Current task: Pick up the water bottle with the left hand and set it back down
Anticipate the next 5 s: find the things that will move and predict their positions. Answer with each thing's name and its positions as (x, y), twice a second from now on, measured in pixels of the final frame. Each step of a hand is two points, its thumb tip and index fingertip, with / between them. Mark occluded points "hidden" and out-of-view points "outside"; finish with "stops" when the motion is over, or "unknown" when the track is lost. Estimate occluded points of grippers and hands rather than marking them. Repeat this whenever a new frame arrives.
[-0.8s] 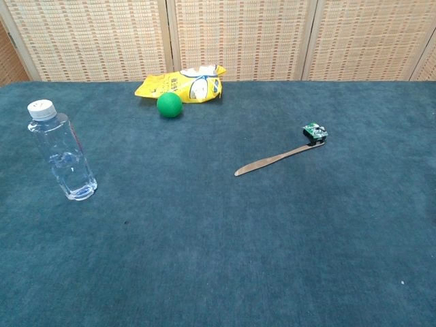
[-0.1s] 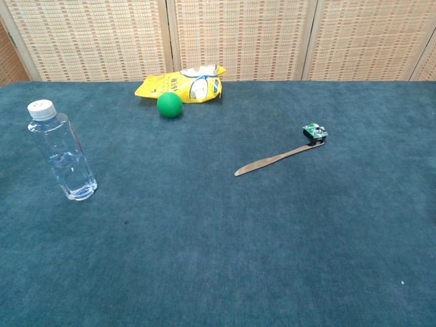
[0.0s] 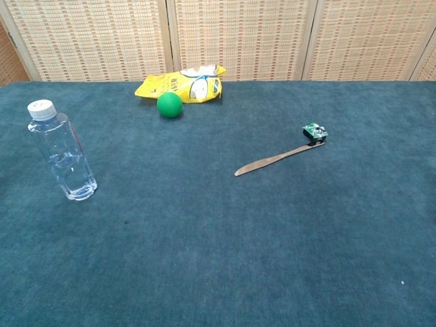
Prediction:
clear water bottle with white cap: (63, 151) (63, 151) (65, 151) (72, 149) (67, 151) (61, 147) (35, 117) (19, 95) (22, 95) (16, 110) (18, 104)
black robot hand: outside outside (40, 160)/(38, 120) (55, 161)/(55, 127) (59, 153)/(70, 128) (62, 143)/(75, 124) (45, 120)/(51, 93) (26, 92)/(35, 67) (12, 76)/(27, 59) (27, 111)/(27, 80) (20, 96)/(27, 71)

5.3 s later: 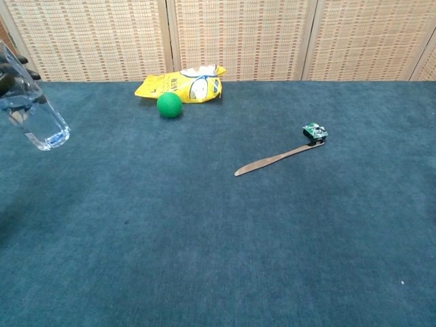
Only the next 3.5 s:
clear water bottle with white cap: (21, 97) (6, 70) (25, 106) (8, 73) (43, 128) (52, 137) (53, 137) (48, 138)
black robot hand: (12, 78)/(27, 61) outside (37, 111)/(51, 95) outside (54, 124)/(60, 103) (59, 132)/(57, 95) (41, 124)/(38, 75) (14, 112)/(15, 55)

